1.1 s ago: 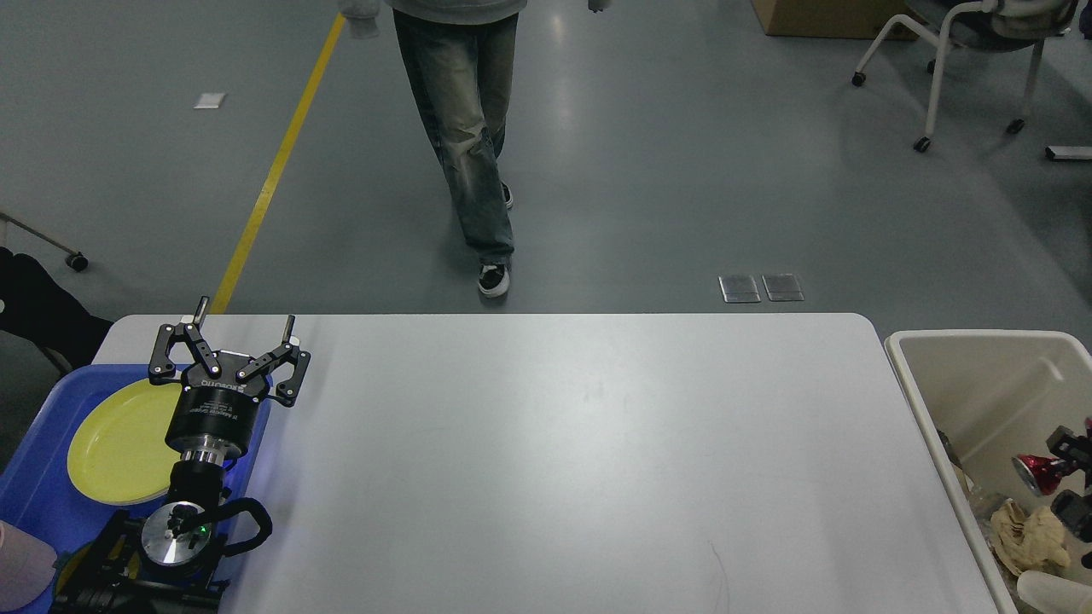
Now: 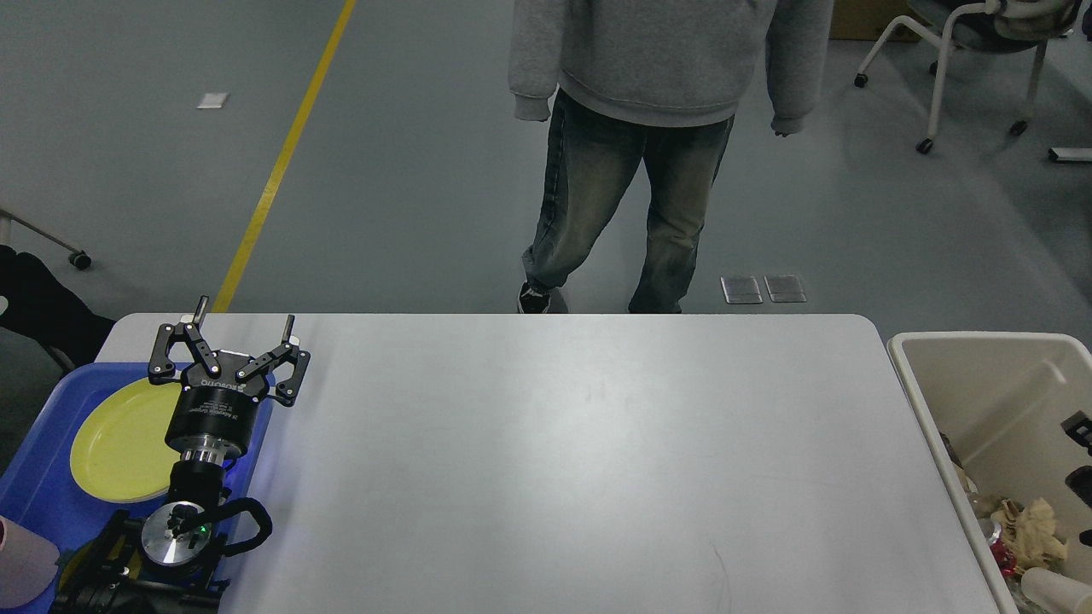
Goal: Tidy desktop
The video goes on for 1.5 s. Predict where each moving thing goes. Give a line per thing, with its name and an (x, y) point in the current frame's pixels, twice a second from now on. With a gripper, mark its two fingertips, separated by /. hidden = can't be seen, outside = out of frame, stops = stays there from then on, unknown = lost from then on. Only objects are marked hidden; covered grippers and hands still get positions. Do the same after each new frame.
robot's right gripper: outside (1079, 361)/outside (971, 206)/(936, 273) (954, 202)/(891, 253)

